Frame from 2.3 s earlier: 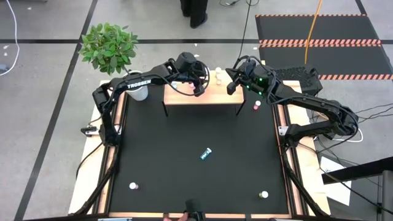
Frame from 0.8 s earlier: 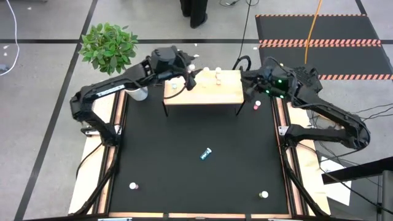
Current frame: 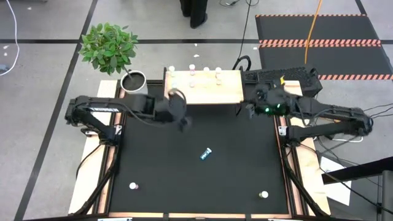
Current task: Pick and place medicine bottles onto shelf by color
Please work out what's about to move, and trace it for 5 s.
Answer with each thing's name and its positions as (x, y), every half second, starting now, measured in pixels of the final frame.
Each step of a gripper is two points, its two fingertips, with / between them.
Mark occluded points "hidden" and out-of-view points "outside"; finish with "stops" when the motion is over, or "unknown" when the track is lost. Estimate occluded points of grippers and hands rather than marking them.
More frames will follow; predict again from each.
left gripper: (190, 114)/(191, 124) (206, 140)/(203, 150) (208, 146)/(205, 155) (207, 147)/(205, 155) (206, 148)/(205, 155) (206, 147)/(205, 153) (207, 138)/(206, 146) (207, 143)/(204, 148) (206, 146)/(202, 150) (209, 146)/(203, 148) (211, 144)/(205, 145)
right gripper: (241, 101)/(242, 109) (236, 137)/(236, 143) (236, 145)/(237, 151) (238, 146)/(239, 152) (239, 147)/(241, 154) (239, 147)/(241, 154) (232, 152)/(235, 156) (232, 154)/(235, 158) (234, 157)/(236, 160) (230, 156)/(232, 159) (225, 154)/(227, 158)

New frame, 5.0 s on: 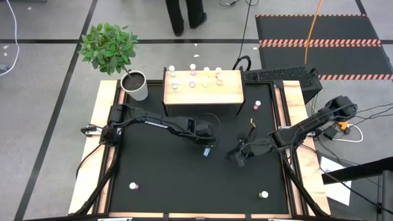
blue bottle with white cap: (208, 150) hidden hidden hidden hidden (225, 128) (230, 122) (232, 120) (230, 123) (228, 127) (224, 130)
left gripper: (211, 144)/(205, 145) (210, 146)/(207, 150) (210, 147)/(208, 154) (208, 149)/(209, 154) (213, 142)/(215, 147) (223, 128)/(225, 133) (231, 119)/(231, 124) (232, 117)/(233, 123) (229, 115)/(230, 125) (226, 116)/(227, 129) (224, 120)/(225, 134)
right gripper: (225, 154)/(227, 158) (228, 153)/(229, 156) (231, 151)/(232, 155) (232, 151)/(232, 155) (231, 149)/(231, 155) (226, 142)/(228, 149) (227, 126)/(223, 135) (229, 123)/(224, 130) (228, 125)/(224, 131) (226, 128)/(223, 133) (222, 129)/(221, 134)

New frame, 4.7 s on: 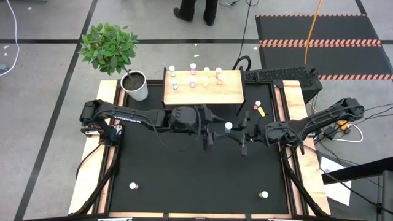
blue bottle with white cap: (228, 129) (222, 130) (222, 128) (222, 126) (222, 126) (222, 125) hidden (174, 93) stops
left gripper: (225, 121)/(225, 134) (223, 119)/(225, 134) (224, 119)/(225, 133) (225, 117)/(227, 130) (226, 120)/(227, 128) (220, 117)/(221, 122) (191, 95)/(192, 100) (177, 91)/(180, 96) (177, 90)/(179, 96) (176, 89)/(181, 94) (174, 88)/(180, 94)
right gripper: (226, 129)/(223, 134) (219, 129)/(219, 134) (219, 127)/(218, 132) (219, 126)/(219, 131) (219, 124)/(219, 130) (220, 121)/(219, 130) (225, 119)/(223, 130) stops

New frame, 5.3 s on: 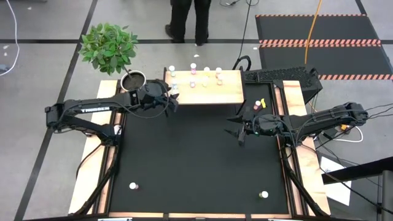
pink bottle with white cap: (134, 186) (134, 186) (134, 186) (134, 186) (134, 186) (134, 186) (134, 186) (135, 186) (149, 169) (168, 144) hidden
left gripper: (172, 87)/(180, 94) (157, 122)/(158, 132) (142, 156)/(138, 167) (133, 175)/(126, 186) (132, 177)/(125, 188) (136, 181)/(130, 191) (137, 183)/(133, 190) (138, 183)/(135, 189) (152, 166)/(149, 172) (171, 142)/(169, 149) (184, 121)/(181, 127)
right gripper: (227, 119)/(224, 130) (228, 120)/(225, 129) (224, 134)/(223, 142) (215, 148)/(213, 158) (203, 154)/(202, 165) (204, 153)/(202, 165) (204, 153)/(202, 165) (204, 153)/(202, 165) (214, 143)/(211, 154) (229, 128)/(225, 139) (236, 121)/(232, 131)

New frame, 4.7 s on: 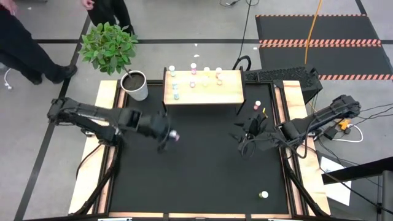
pink bottle with white cap: (174, 136) hidden hidden hidden (192, 93) stops
yellow bottle with white cap: (263, 195) (263, 195) (263, 195) (263, 195) (263, 195) (263, 195) (263, 195) (263, 195) (263, 195) (263, 194) (255, 186)
left gripper: (178, 134)/(176, 141) (186, 114)/(184, 120) (195, 94)/(192, 99) (196, 87)/(193, 94) (195, 83)/(193, 93) (202, 99)/(200, 110) (214, 127)/(212, 140) (227, 156)/(224, 171) (227, 165)/(227, 180) stops
right gripper: (234, 123)/(230, 134) (238, 120)/(233, 130) (241, 116)/(237, 125) (241, 118)/(237, 128) (239, 122)/(237, 131) (245, 136)/(244, 145) (255, 156)/(257, 167) (266, 176)/(269, 188) (264, 185)/(268, 197) (261, 189)/(264, 198) (252, 182)/(254, 190)

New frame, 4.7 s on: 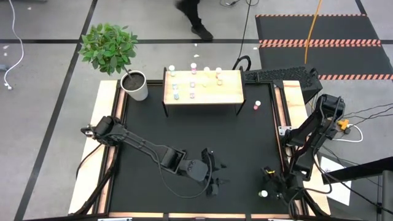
yellow bottle with white cap: (263, 194) (250, 181) (237, 167) (231, 158) (231, 156) stops
left gripper: (227, 167)/(230, 180) (228, 164)/(228, 179) (229, 161)/(226, 177) (230, 160)/(226, 176) (229, 160)/(225, 176) (228, 153)/(226, 169) (228, 146)/(226, 161) (228, 145)/(226, 161) (227, 145)/(226, 160) (229, 145)/(228, 159) (232, 146)/(232, 159)
right gripper: (260, 190)/(263, 198) (247, 177)/(249, 184) (234, 164)/(235, 171) (228, 156)/(230, 162) (229, 154)/(231, 160) stops

